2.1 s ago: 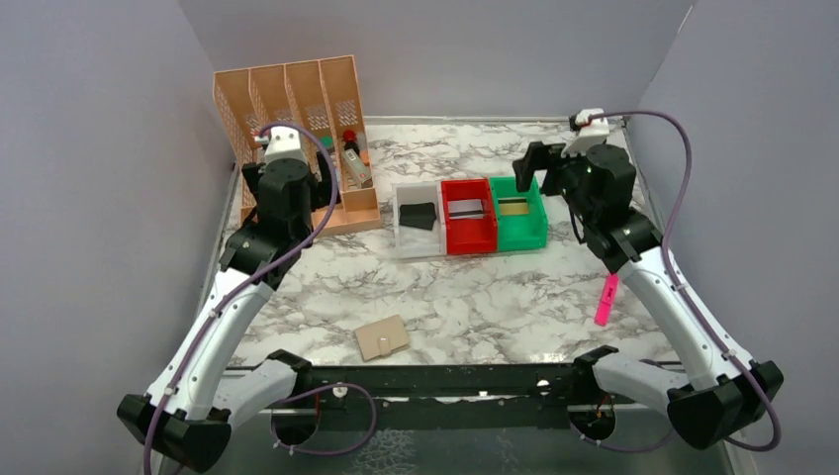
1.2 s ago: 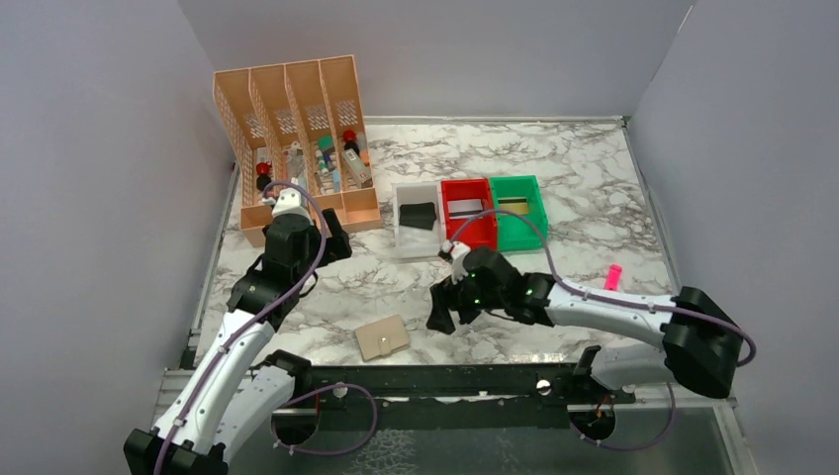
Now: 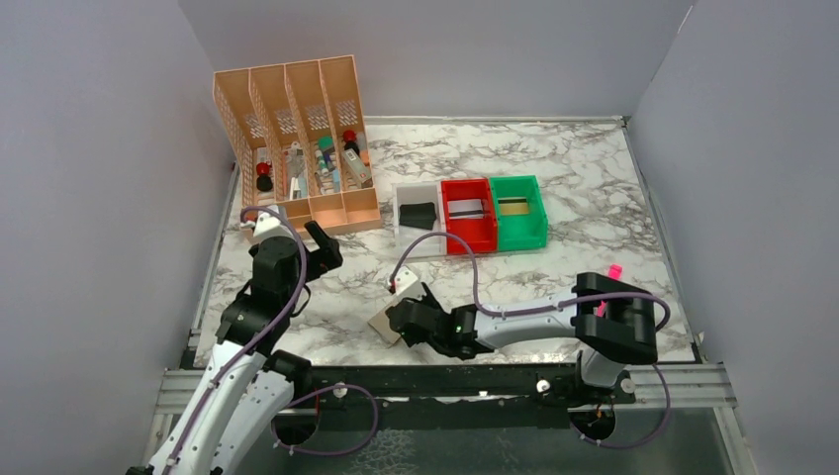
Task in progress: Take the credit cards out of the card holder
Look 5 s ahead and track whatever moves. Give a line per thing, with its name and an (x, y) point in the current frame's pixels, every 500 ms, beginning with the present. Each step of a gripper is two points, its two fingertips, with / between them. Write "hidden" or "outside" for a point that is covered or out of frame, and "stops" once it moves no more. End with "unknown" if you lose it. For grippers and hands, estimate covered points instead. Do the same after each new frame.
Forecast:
tan card holder: (396, 320) (406, 317) (409, 316) (415, 316) (422, 319) stops
robot's left gripper: (300, 255)/(335, 241) (316, 259)/(351, 247) (321, 259)/(356, 248) (336, 264)/(370, 257) (372, 292)/(395, 288) (395, 304)/(411, 302) (401, 311)/(408, 310) (402, 311)/(412, 310) (411, 307)/(415, 306) stops
robot's right gripper: (404, 322)/(421, 308) (421, 312)/(440, 298) (402, 324)/(425, 315) (422, 320)/(437, 313) (424, 323)/(441, 314) (416, 320)/(431, 311) (419, 319)/(433, 310) (421, 314)/(429, 310) (428, 311)/(431, 310) (442, 307)/(450, 304) (445, 315)/(451, 314)

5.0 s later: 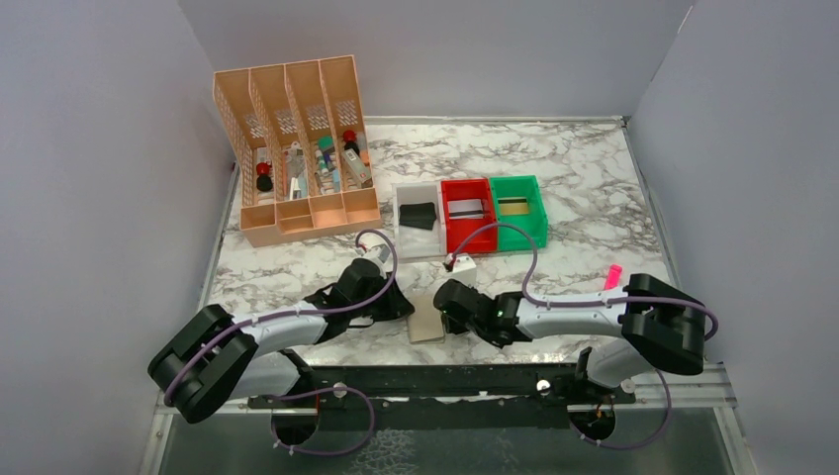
robot's left gripper: (409, 308)/(413, 307) (400, 308)/(412, 306) (376, 302)/(403, 297) (370, 305)/(398, 298) (380, 304)/(407, 301) (395, 307)/(419, 306) (409, 305)/(428, 305) (413, 306)/(430, 307) (424, 306)/(441, 308) (448, 311)/(462, 314) (453, 314)/(457, 315)
robot's right gripper: (444, 315)/(451, 313) (447, 307)/(448, 307) (451, 297)/(452, 297) (425, 306)/(425, 306) (454, 302)/(455, 302) (469, 311)/(470, 311) (464, 309)/(465, 309) (463, 309)/(464, 309) (462, 309)/(463, 309) (463, 312)/(472, 312) (477, 310)/(480, 310)

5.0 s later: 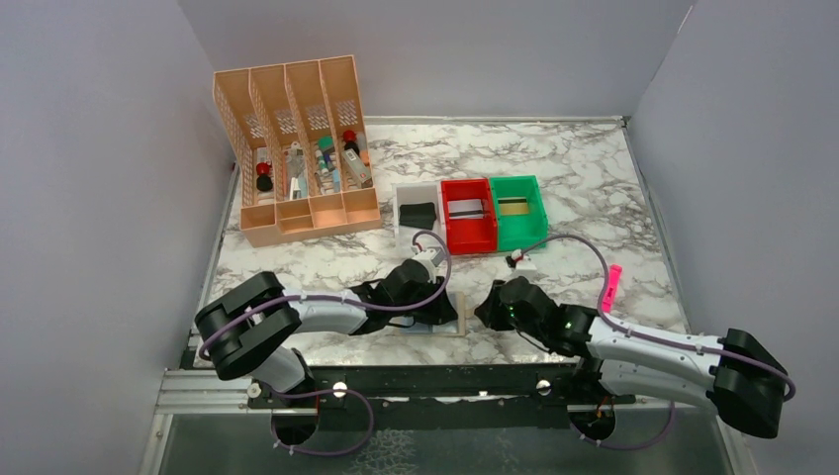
robot's left gripper: (453, 314)/(457, 315) (446, 309)/(449, 310) (438, 309)/(445, 310) (424, 305)/(432, 306) (389, 299)/(405, 298) (355, 295)/(377, 288) (352, 291)/(372, 283) (357, 294)/(378, 287) (383, 294)/(402, 292) (402, 309)/(419, 308) (411, 304)/(429, 303)
robot's right gripper: (477, 310)/(481, 310) (454, 306)/(460, 305) (446, 304)/(449, 303) (436, 303)/(438, 303) (437, 313)/(443, 311) (423, 307)/(432, 303) (411, 311)/(422, 306) (420, 305)/(420, 305) (429, 308)/(429, 308) (433, 310)/(433, 310) (436, 311)/(436, 311)

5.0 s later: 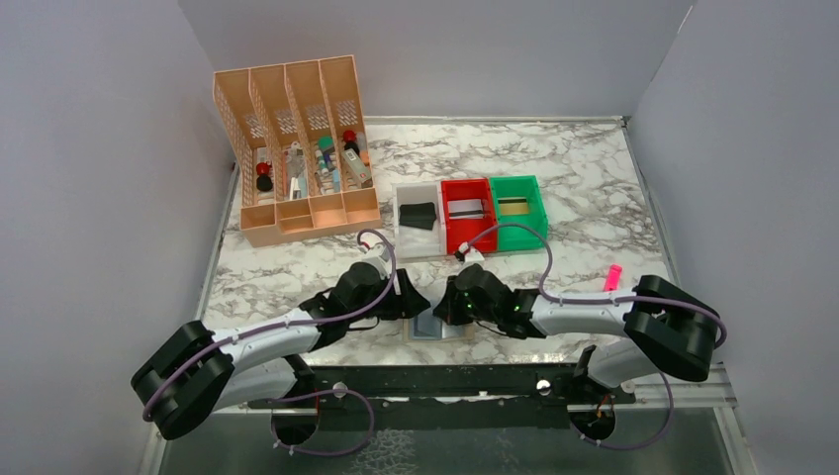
robot's left gripper: (412, 304)/(429, 303) (425, 309)/(442, 310) (434, 311)/(448, 312) (455, 312)/(467, 314) (445, 295)/(462, 297) (376, 286)/(402, 280) (361, 293)/(387, 285) (361, 295)/(387, 287) stops
robot's right gripper: (436, 311)/(436, 311) (439, 313)/(439, 313) (445, 310)/(454, 310) (473, 301)/(483, 301) (465, 303)/(475, 302) (435, 310)/(445, 307) (420, 321)/(432, 315) (417, 314)/(422, 312) (427, 314)/(427, 314) (421, 318)/(436, 310) (421, 314)/(425, 312)

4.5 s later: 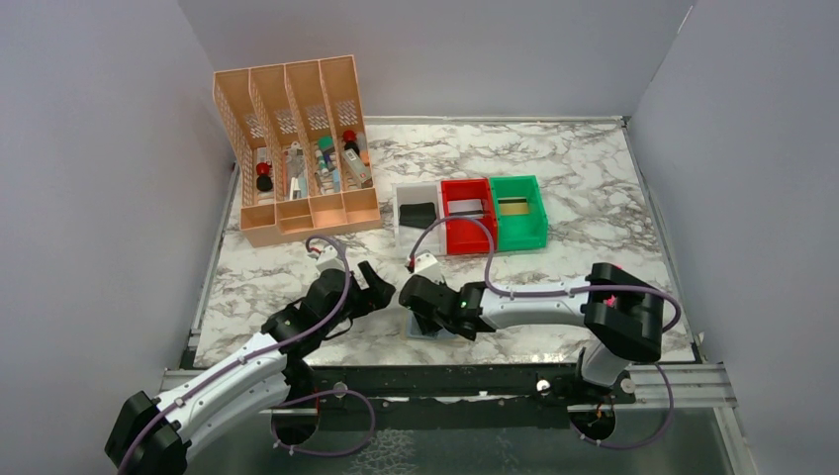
robot's left gripper: (366, 295)/(393, 287) (367, 296)/(394, 288) (369, 297)/(396, 289) (369, 297)/(396, 290) (369, 297)/(396, 290) (369, 297)/(397, 290) (369, 297)/(396, 290) (374, 297)/(401, 291) (396, 300)/(419, 298) stops

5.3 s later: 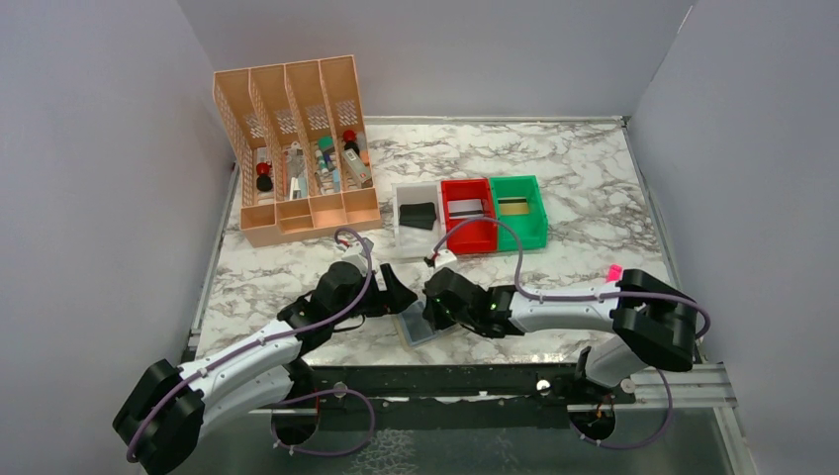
robot's left gripper: (394, 297)/(416, 295) (383, 293)/(406, 289) (364, 298)/(390, 290) (363, 299)/(390, 290) (370, 299)/(396, 292) (382, 303)/(408, 299) (398, 298)/(419, 296) (410, 305)/(431, 303) (423, 304)/(443, 303) (427, 305)/(447, 303) (444, 299)/(460, 298)
robot's right gripper: (426, 312)/(426, 312) (417, 318)/(432, 310) (408, 323)/(424, 311) (414, 315)/(419, 312) (416, 314)/(416, 314) (421, 309)/(421, 309) (432, 304)/(432, 304) (433, 301)/(433, 301) (436, 301)/(436, 301) (438, 299)/(438, 299) (447, 296)/(452, 295)

